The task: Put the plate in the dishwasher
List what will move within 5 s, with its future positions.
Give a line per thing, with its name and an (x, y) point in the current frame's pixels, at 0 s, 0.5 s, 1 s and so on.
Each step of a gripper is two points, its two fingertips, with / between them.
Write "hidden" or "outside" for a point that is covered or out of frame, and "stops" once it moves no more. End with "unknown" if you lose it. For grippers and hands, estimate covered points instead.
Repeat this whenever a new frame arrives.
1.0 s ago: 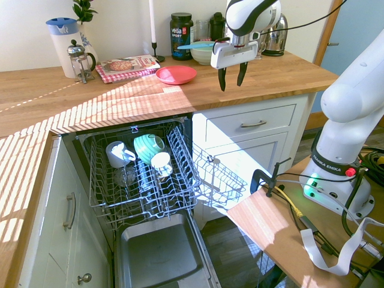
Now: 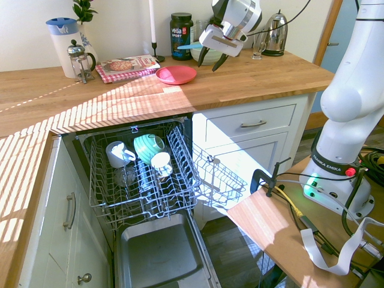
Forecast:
red plate: (176, 75) (175, 75) (173, 75) (172, 76) (167, 76) (165, 75) (133, 63) (109, 93) (123, 150) (122, 170) (125, 176)
robot gripper: (199, 67)/(213, 71) (193, 69)/(205, 72) (187, 72)/(198, 74) (182, 74)/(191, 75) (183, 76)/(187, 77) (180, 69)/(181, 69) (146, 50)/(149, 50) (114, 75)/(117, 74) (113, 136)/(115, 134) (109, 160)/(111, 158) (112, 166)/(113, 164)

